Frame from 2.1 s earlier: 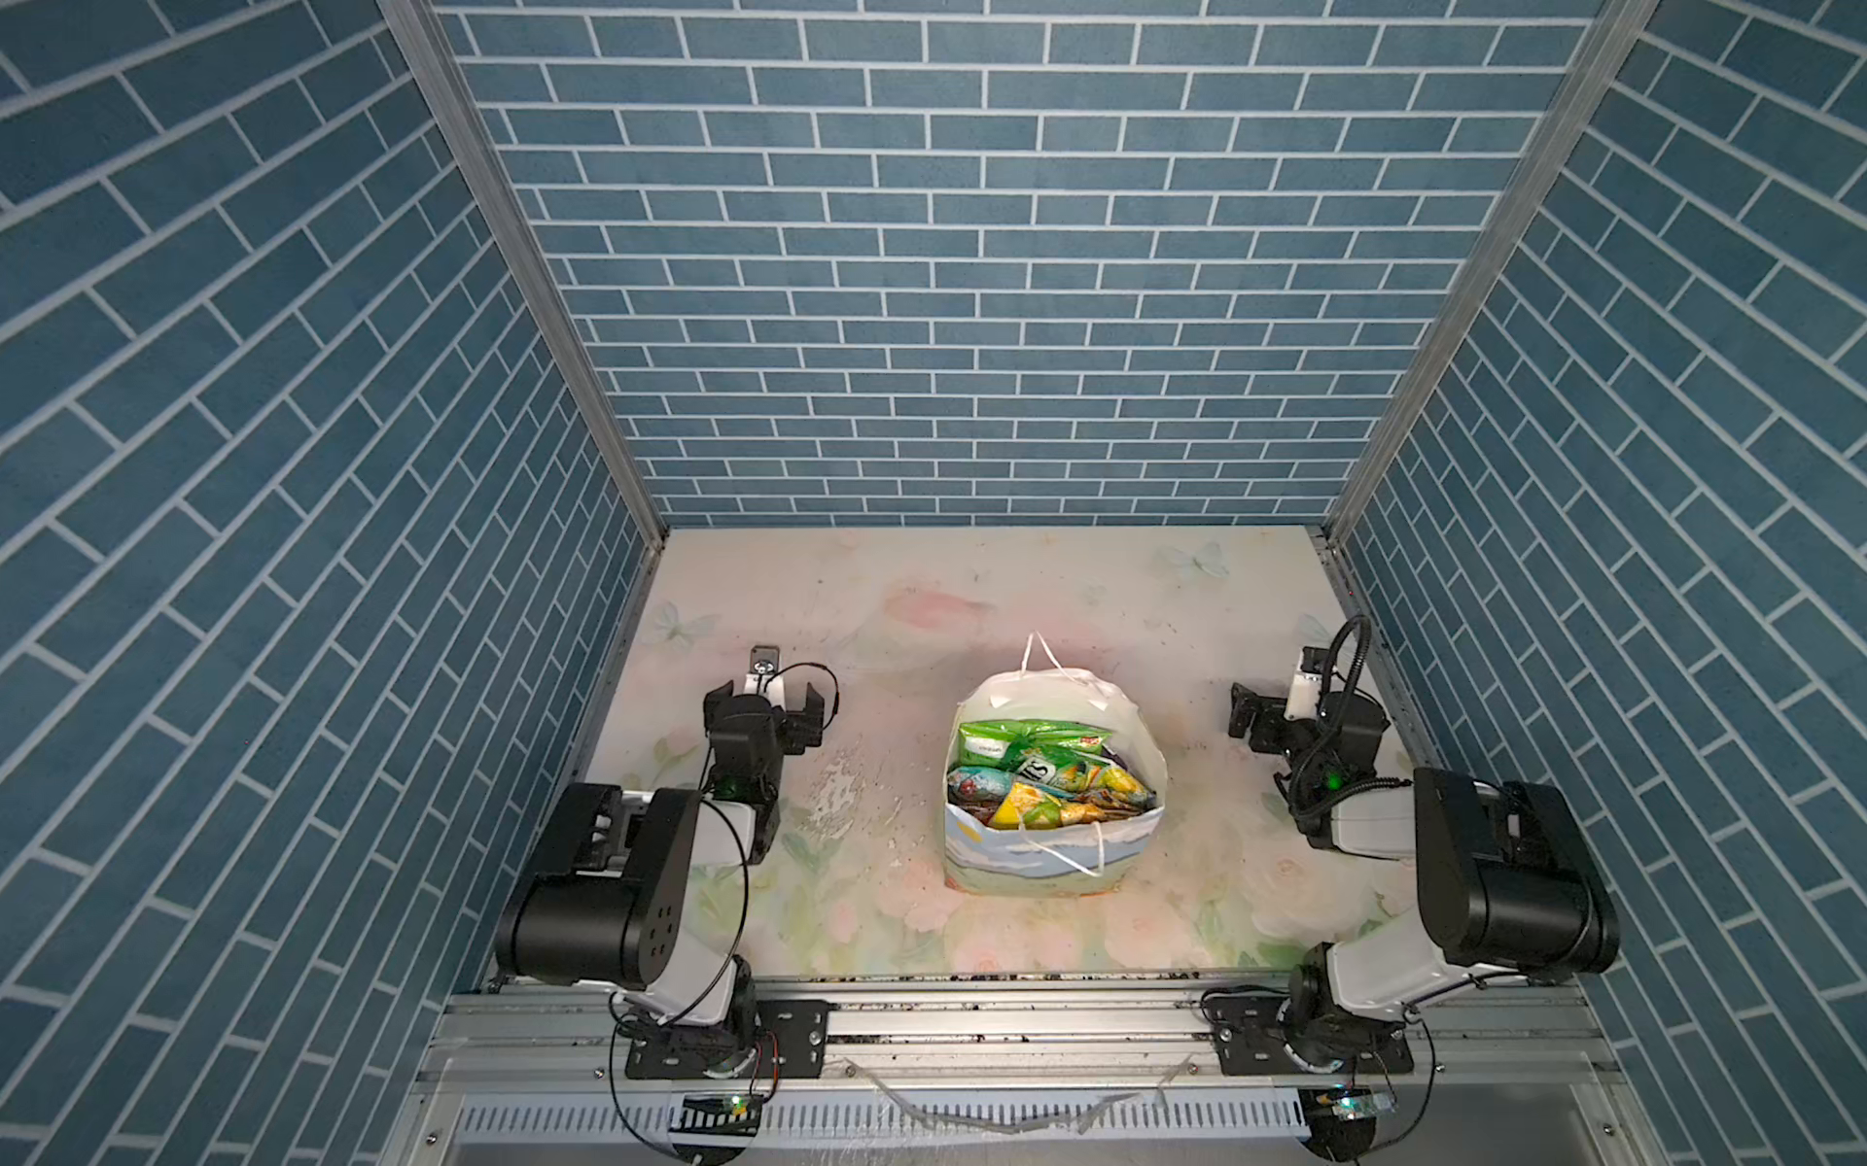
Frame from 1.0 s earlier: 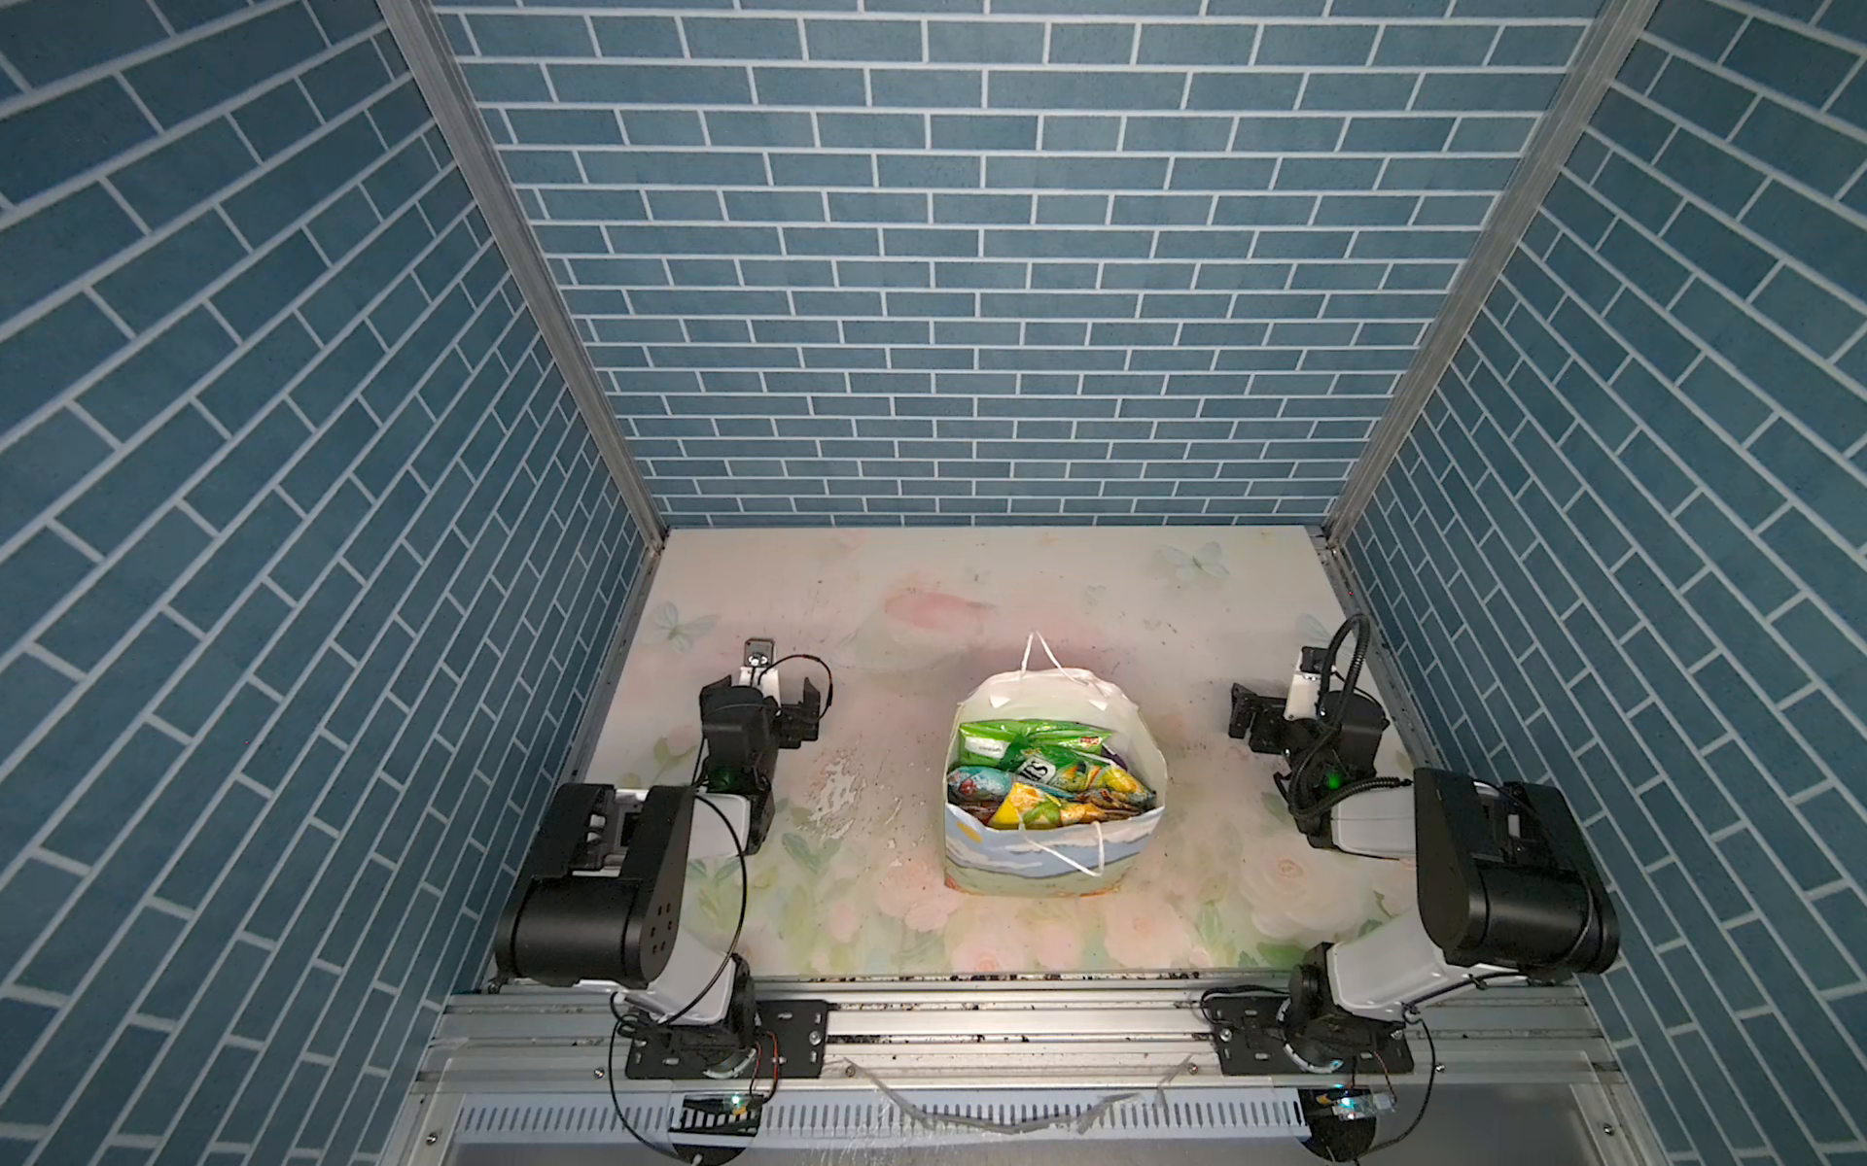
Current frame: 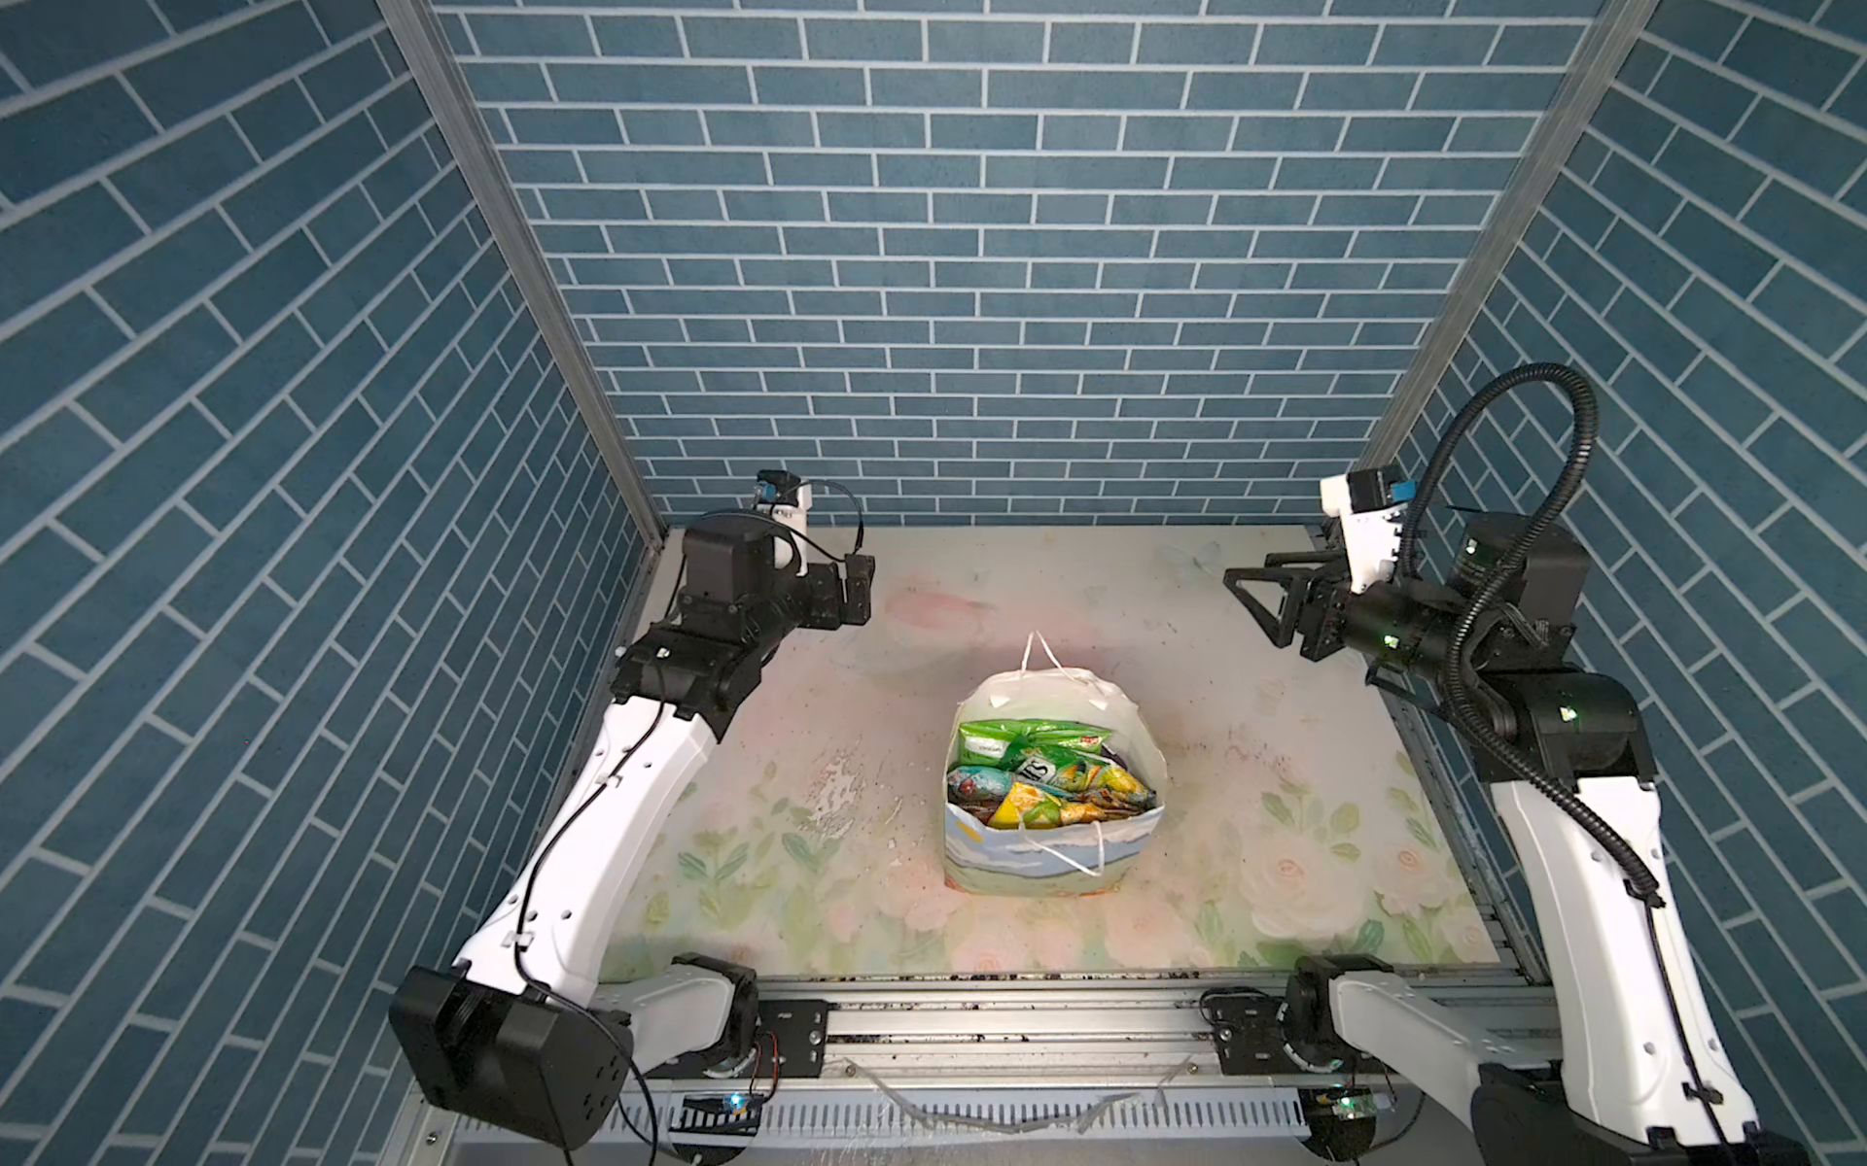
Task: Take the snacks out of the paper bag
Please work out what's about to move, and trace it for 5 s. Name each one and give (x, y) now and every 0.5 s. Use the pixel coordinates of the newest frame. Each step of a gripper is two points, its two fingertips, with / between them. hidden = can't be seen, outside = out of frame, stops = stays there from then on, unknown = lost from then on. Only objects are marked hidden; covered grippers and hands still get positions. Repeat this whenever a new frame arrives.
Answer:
left gripper: (869, 563)/(866, 615) (896, 599)/(888, 654) (901, 637)/(893, 697) (909, 640)/(903, 701) (917, 635)/(911, 696) (920, 632)/(914, 693) (925, 630)/(916, 691) (928, 627)/(919, 689) (932, 615)/(924, 679) stops
right gripper: (1225, 574)/(1263, 630) (1155, 703)/(1200, 744) (1101, 750)/(1145, 785) (1060, 764)/(1100, 798) (1039, 763)/(1077, 792) (1030, 758)/(1068, 790) (1031, 758)/(1065, 788) (1037, 759)/(1060, 781) (1043, 754)/(1061, 771) (1046, 745)/(1064, 763) (1050, 738)/(1067, 756)

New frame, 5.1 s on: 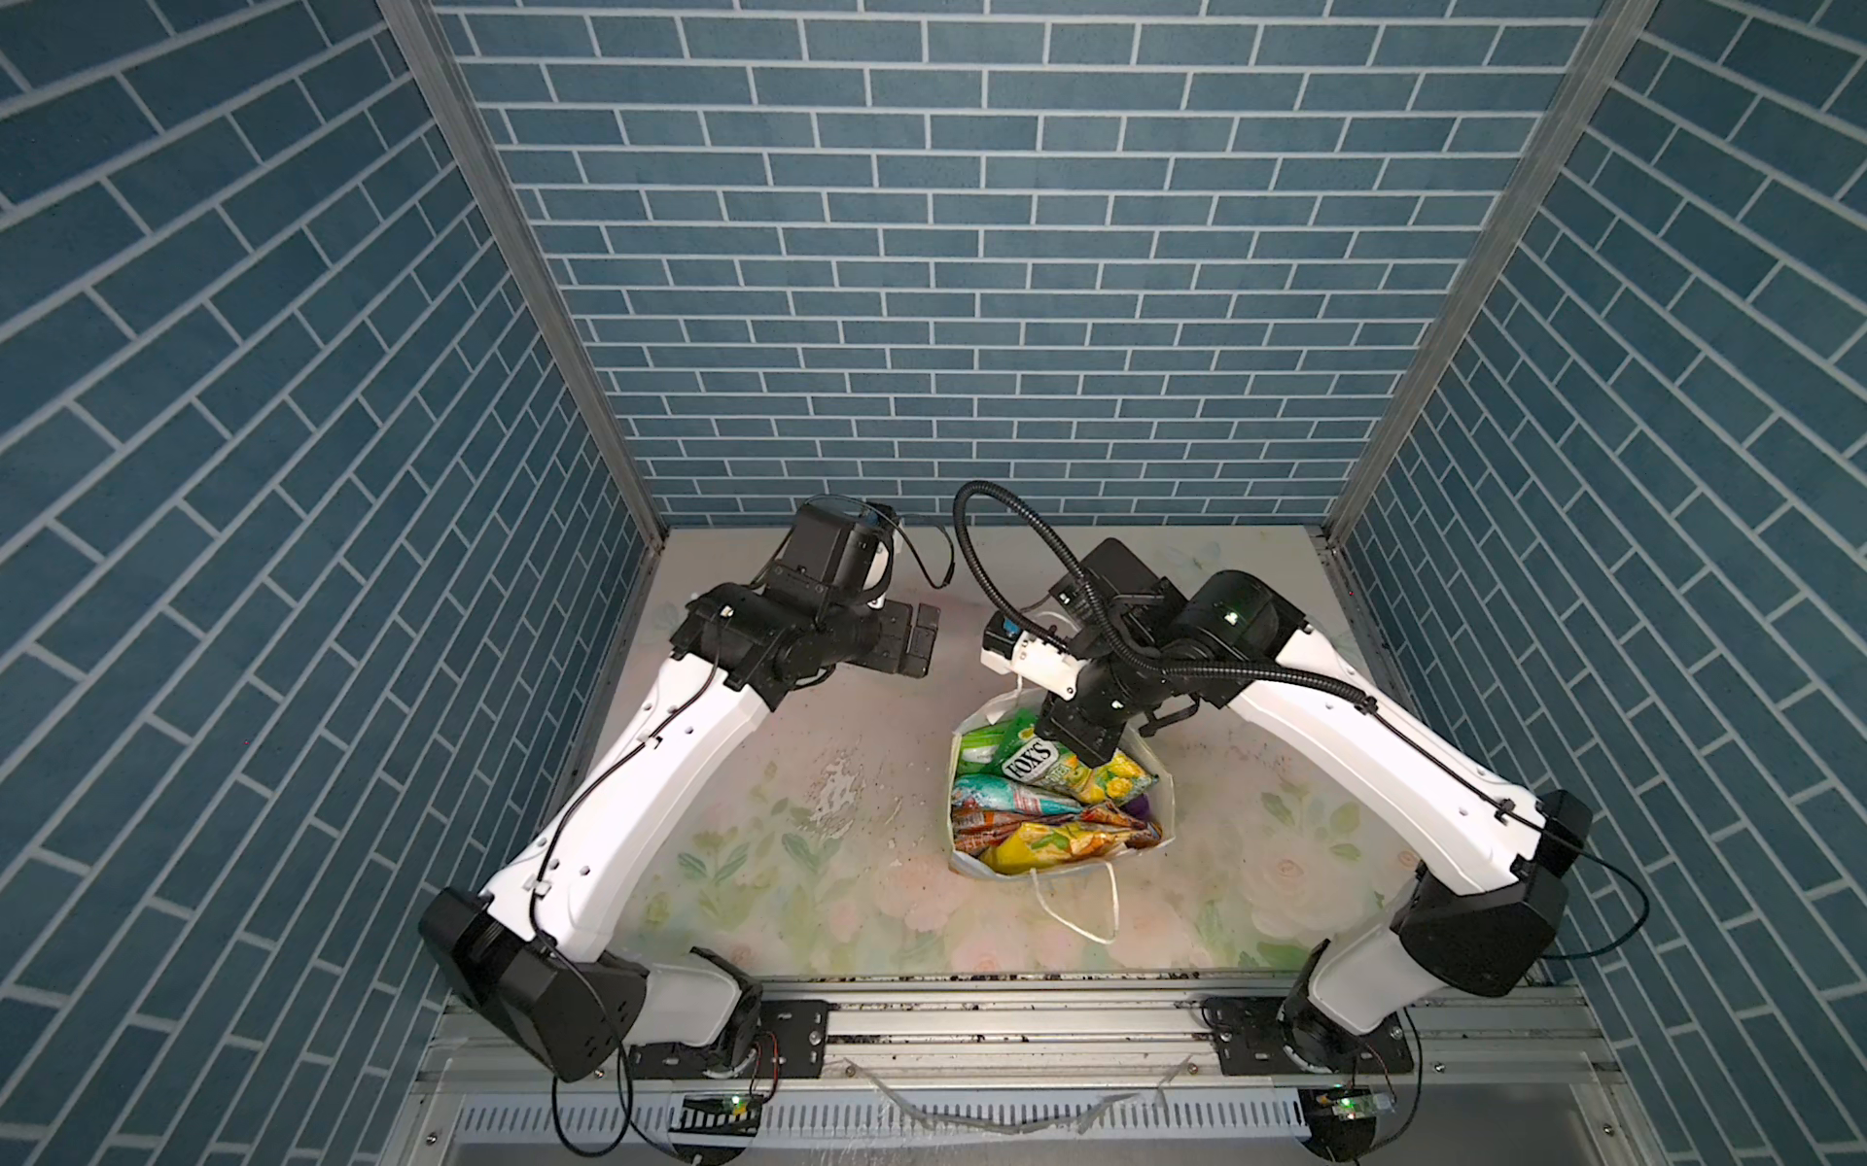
paper bag: (1056, 787) (1056, 760) stops
green Fox's candy packet: (1071, 770) (1076, 742) (1073, 737) stops
yellow snack packet: (1053, 842) (1056, 801) (1054, 788) (1053, 781) (1053, 778) (1050, 765) stops
left gripper: (939, 612)/(928, 673) (956, 637)/(939, 687) (976, 650)/(958, 693) (991, 659)/(972, 695) (995, 659)/(974, 690) (995, 659)/(974, 688) (990, 657)/(971, 688) stops
right gripper: (1050, 737)/(1068, 755) (1053, 710)/(1070, 728) (1053, 702)/(1071, 719) (1053, 696)/(1071, 714) (1052, 690)/(1072, 712) (1045, 672)/(1082, 700) (1043, 686)/(1078, 713) stops

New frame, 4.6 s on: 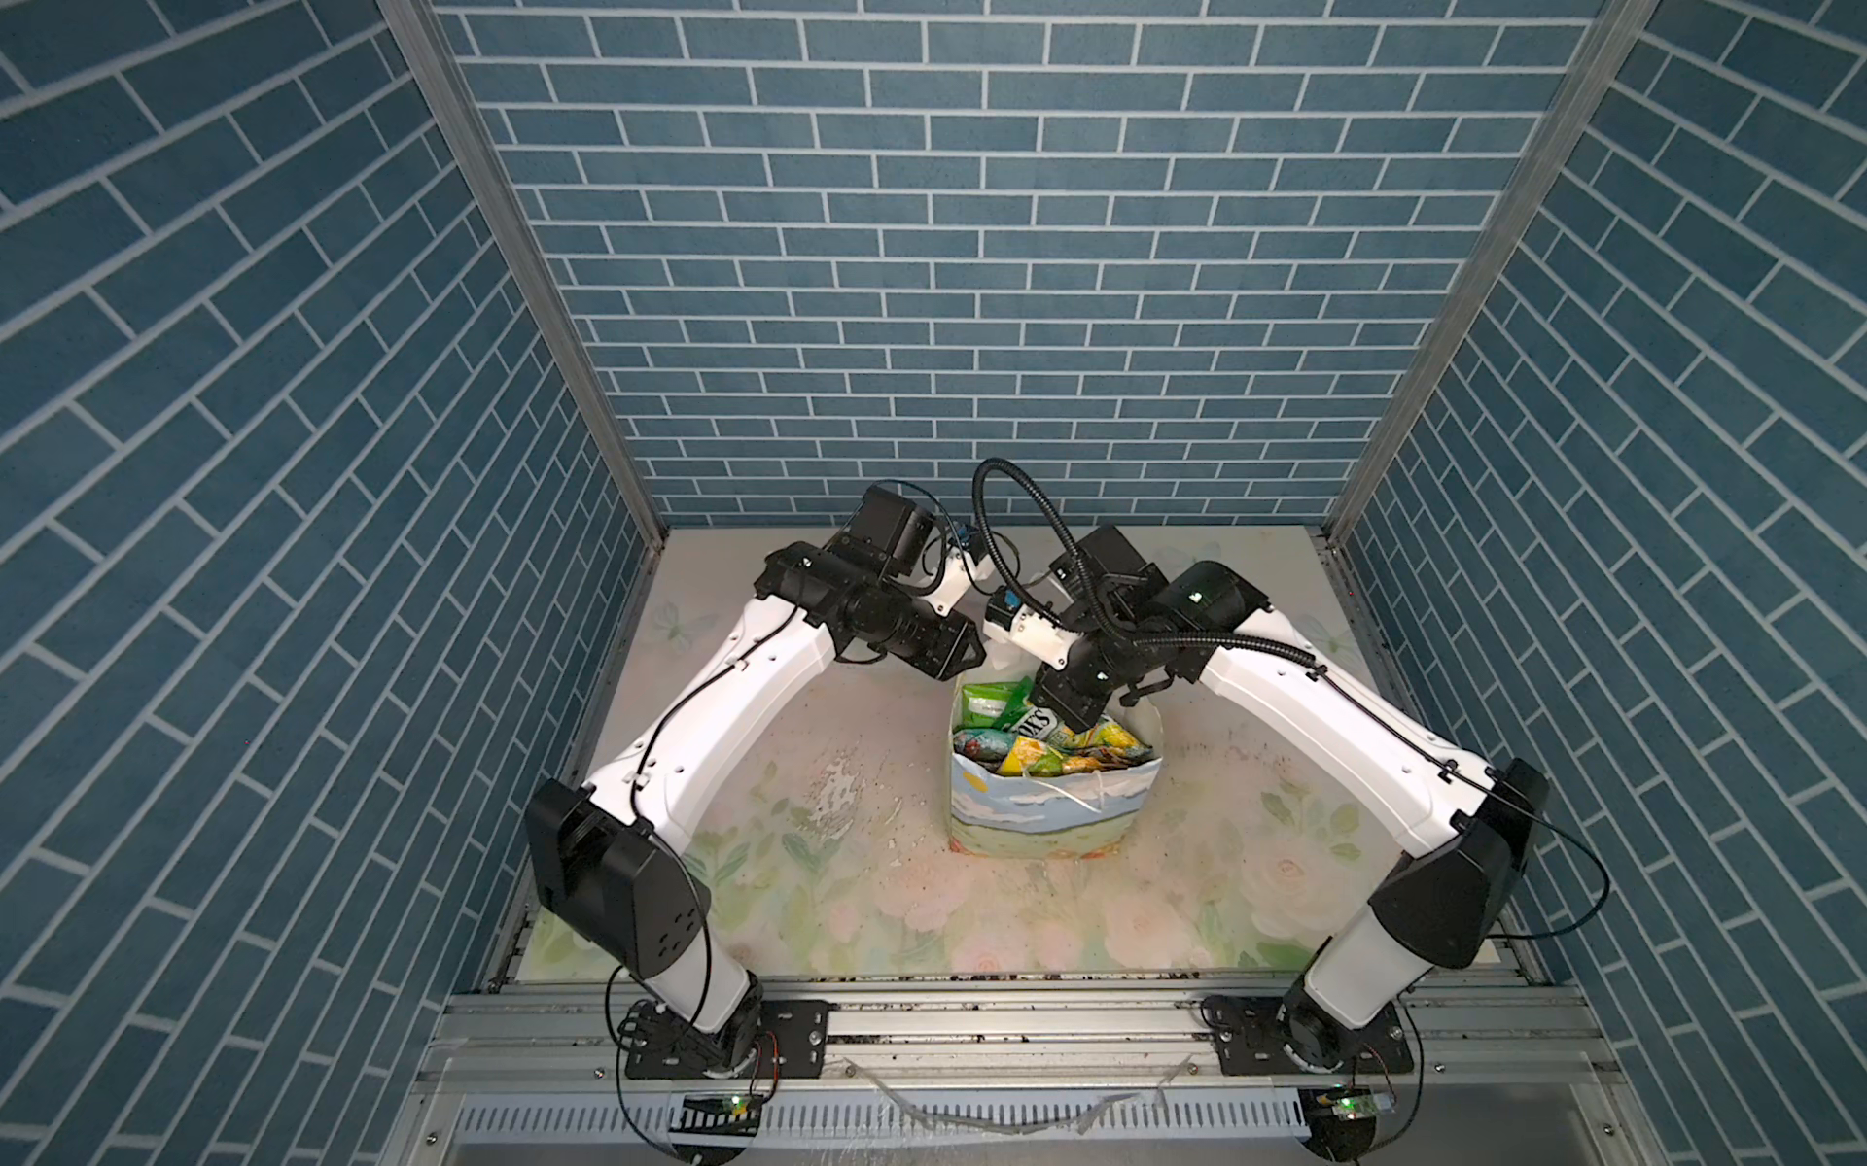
green Fox's candy packet: (1071, 732) (1068, 726) (1065, 708) (1062, 670) (1106, 593) (1190, 584) (1201, 654) (1170, 694) (1169, 711) (1174, 730) (1176, 737)
left gripper: (986, 647)/(969, 676) (986, 647)/(969, 673) (986, 647)/(969, 673) (977, 635)/(960, 665) (965, 621)/(947, 652) (955, 613)/(935, 647) stops
right gripper: (1041, 708)/(1059, 726) (1047, 694)/(1065, 711) (1053, 673)/(1068, 691) (1059, 624)/(1074, 641) (1126, 543)/(1136, 558) (1205, 533)/(1212, 547) (1203, 592)/(1209, 606) (1186, 635)/(1193, 648) (1202, 660)/(1213, 675) (1216, 670)/(1224, 697) (1206, 640)/(1222, 671)

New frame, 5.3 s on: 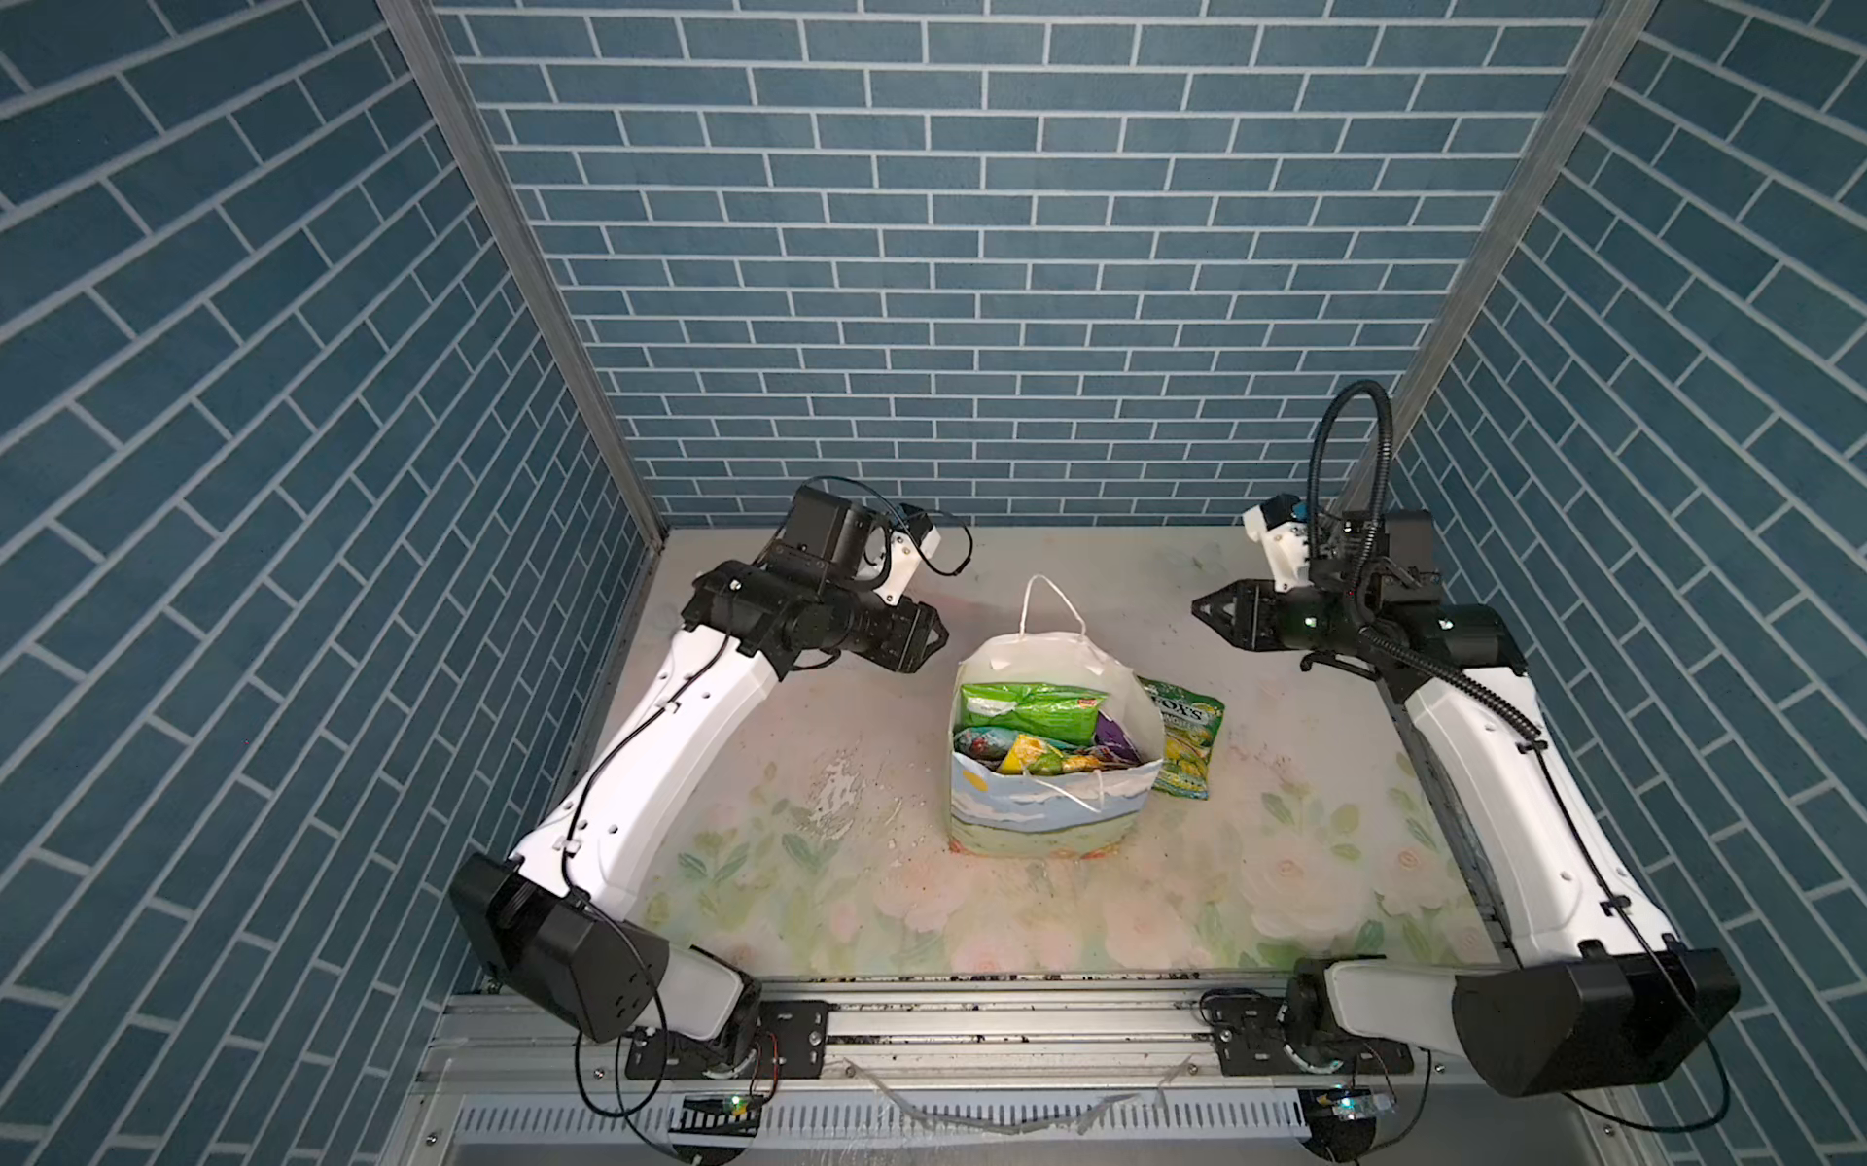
yellow snack packet: (1050, 764) (1050, 764) (1050, 764) (1050, 764) (1050, 764) (1050, 764) (1050, 752) (1042, 724) (1033, 662) (1146, 553) (1315, 600)
right gripper: (1190, 606)/(1219, 635) (1114, 683)/(1147, 710) (1061, 737)/(1095, 762) (1043, 743)/(1077, 766) (1030, 750)/(1063, 769) (1032, 752)/(1052, 767) (1036, 728)/(1054, 743) (1039, 684)/(1057, 698) (1054, 607)/(1071, 622) (1172, 521)/(1182, 539) (1304, 575)/(1311, 591)

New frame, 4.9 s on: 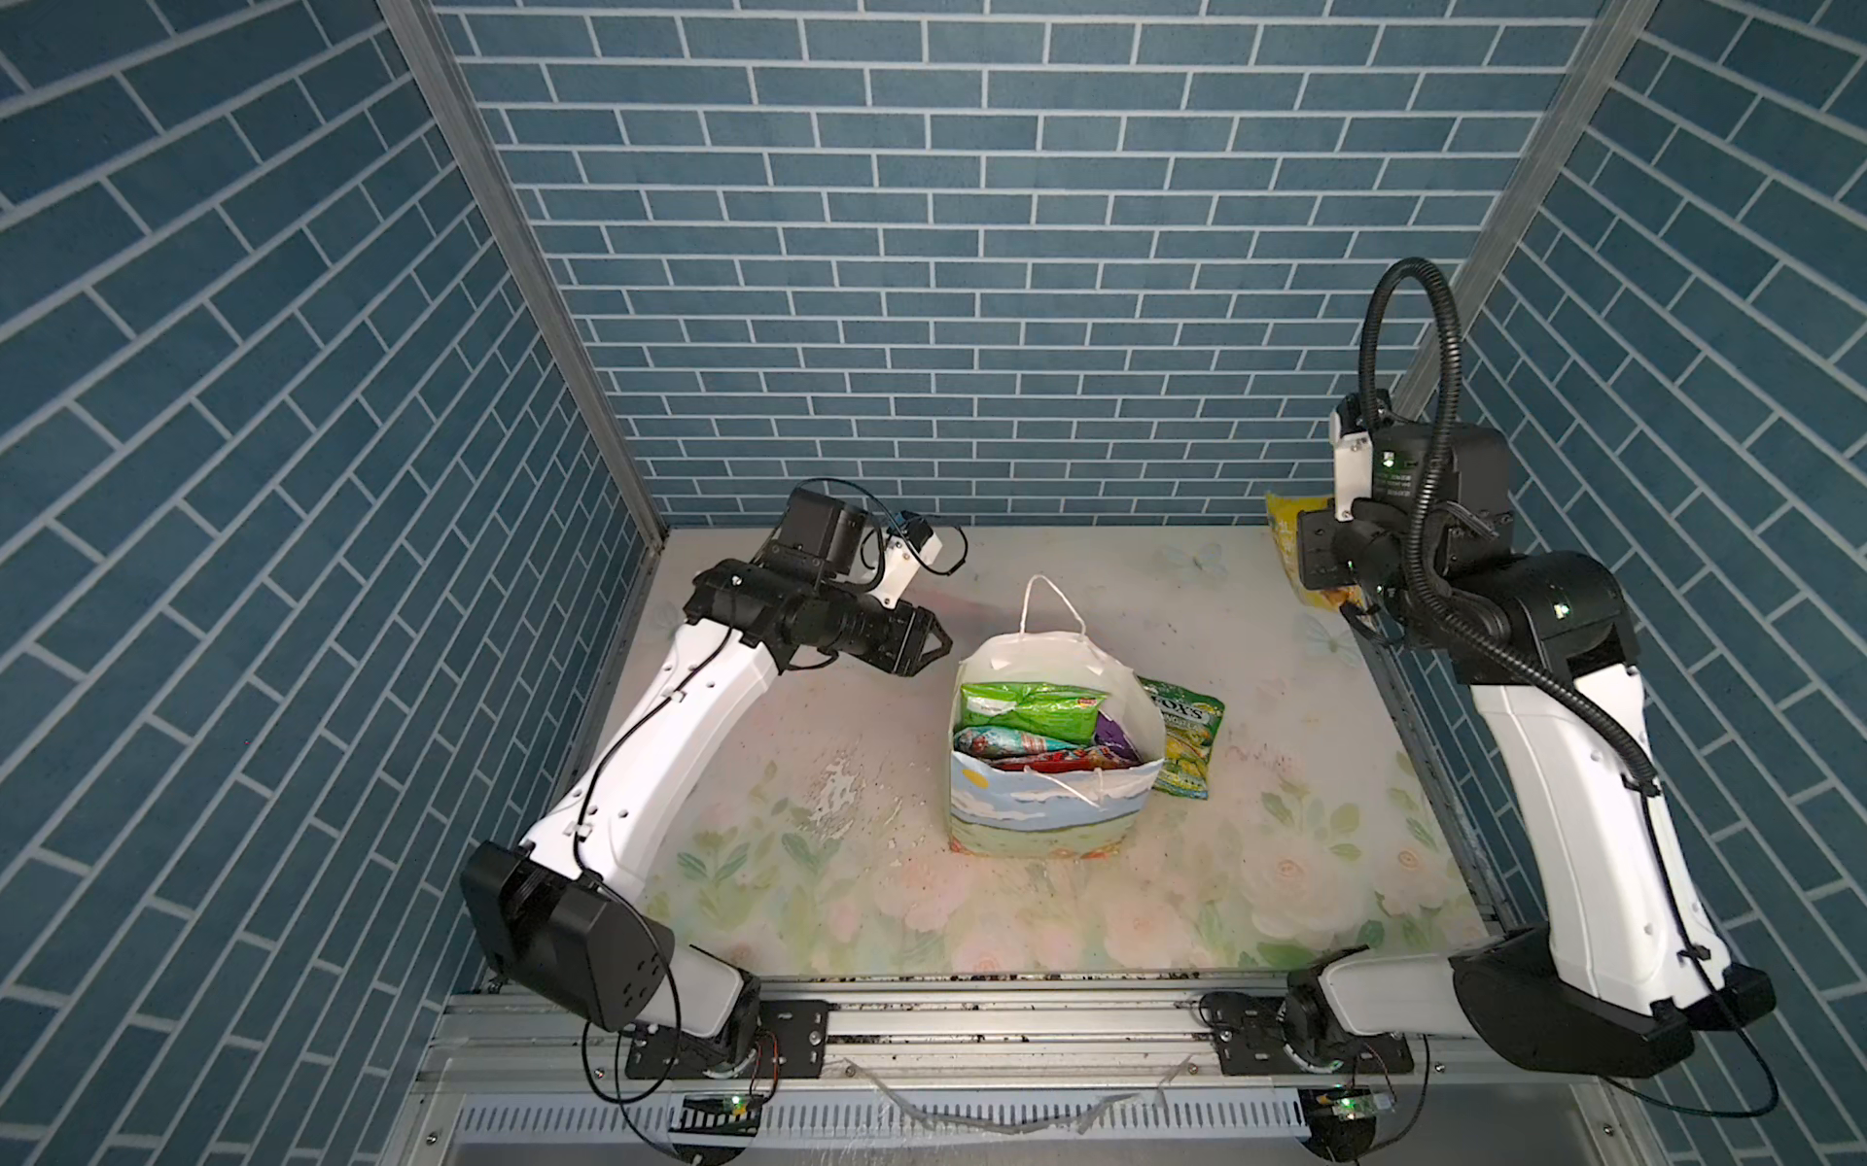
yellow snack packet: (1319, 551) (1304, 735) (1263, 755) (1266, 767) stops
right gripper: (1304, 536)/(1310, 554) (1304, 679)/(1313, 691) (1301, 711)/(1310, 723) (1313, 731)/(1322, 745) (1320, 732)/(1331, 758) (1305, 699)/(1324, 728) (1200, 639)/(1231, 675) (1110, 651)/(1144, 681) (1086, 658)/(1118, 684) (1062, 650)/(1093, 675) (1057, 642)/(1084, 666)

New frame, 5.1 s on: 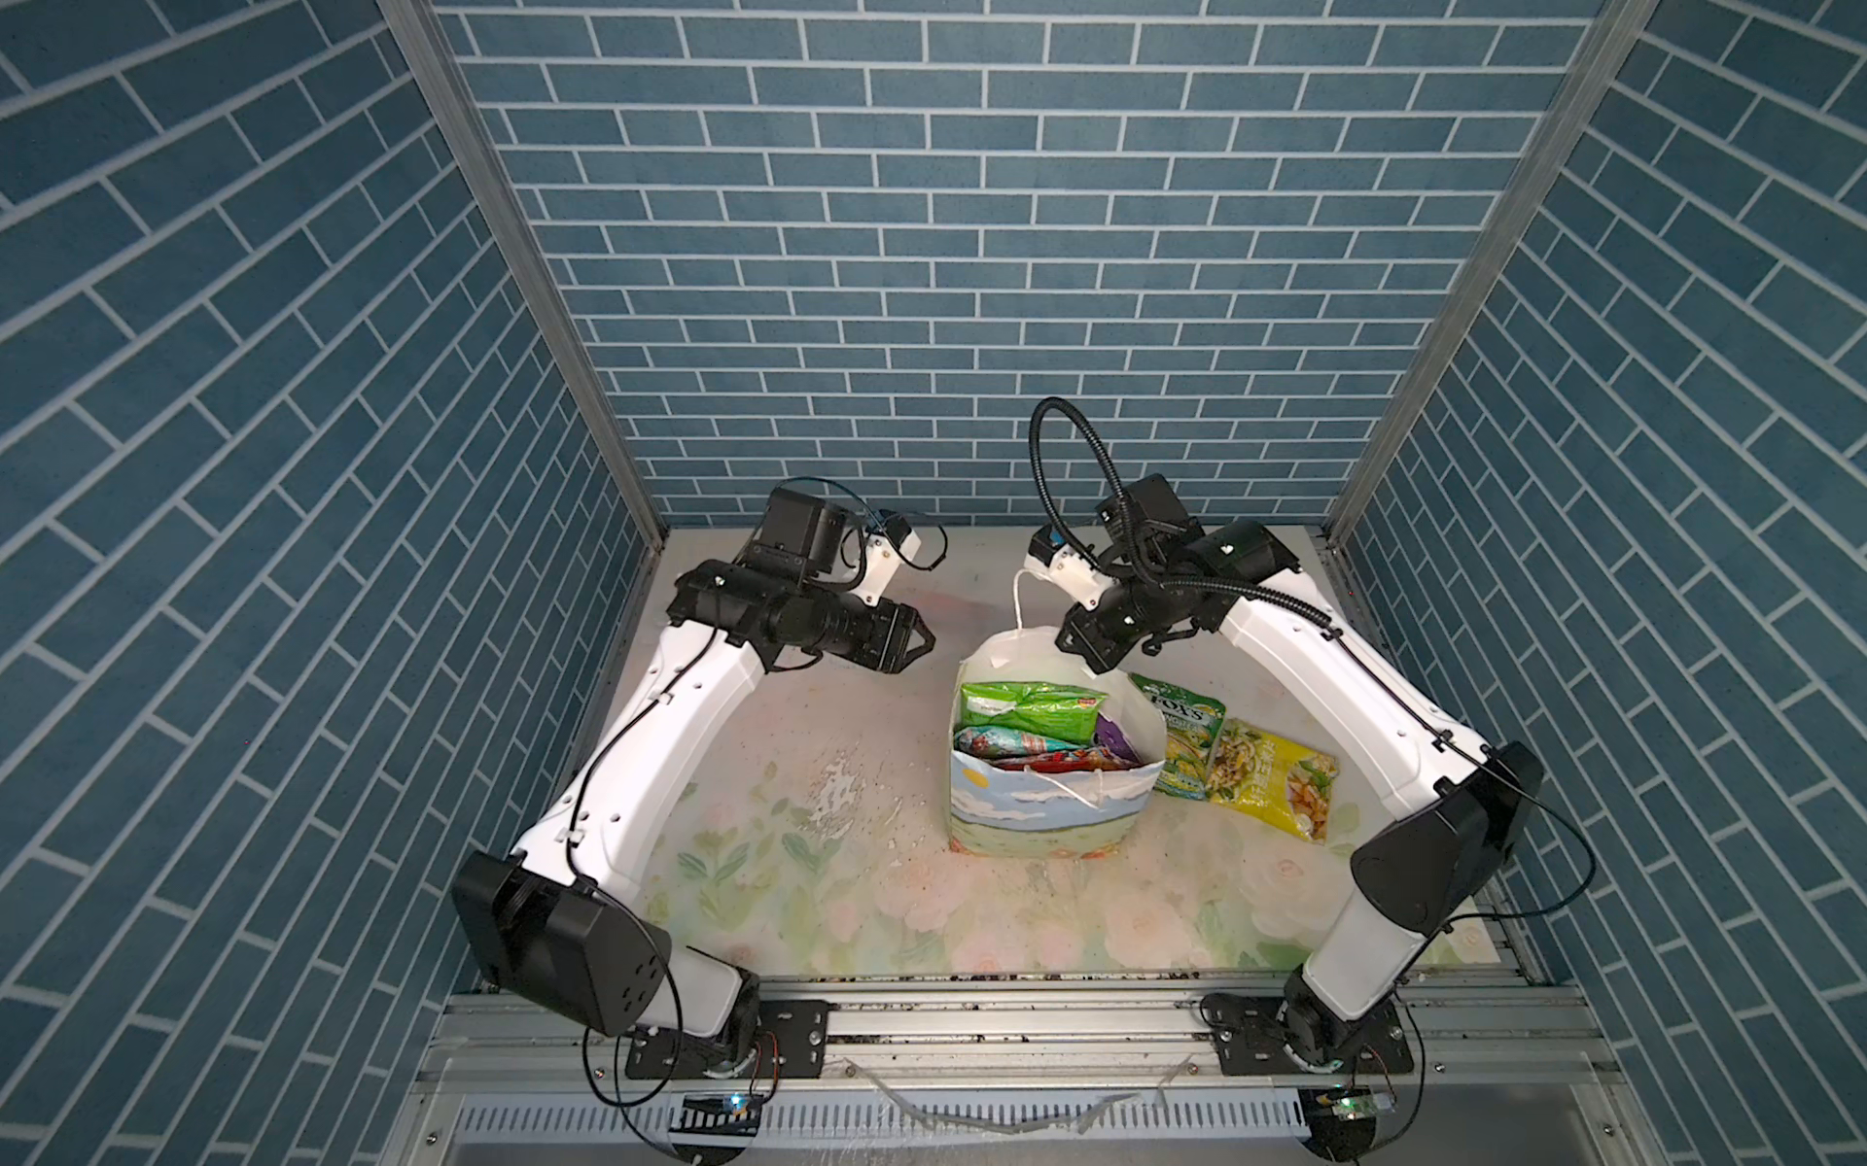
paper bag: (1050, 746) (1048, 742) (1041, 717) (1053, 700) (1059, 702) (1059, 703) (1059, 703) (1056, 703) (1046, 705) (1037, 701) (1027, 688)
left gripper: (936, 635)/(919, 662) (932, 631)/(914, 657) (935, 613)/(917, 639) (942, 621)/(925, 653) (983, 651)/(977, 697) (1018, 659)/(1012, 703) (1024, 659)/(1015, 700) (1015, 647)/(1009, 688) (978, 600)/(971, 640) (998, 573)/(986, 601) (998, 525)/(986, 548)
right gripper: (1056, 641)/(1082, 665) (1051, 627)/(1071, 646) (1074, 611)/(1087, 626) (1126, 621)/(1138, 633) (1126, 635)/(1135, 649) (1120, 635)/(1129, 650) (1117, 635)/(1126, 650) (1114, 635)/(1123, 650) (1107, 645)/(1118, 659) (1093, 649)/(1104, 661) (1085, 644)/(1097, 656)

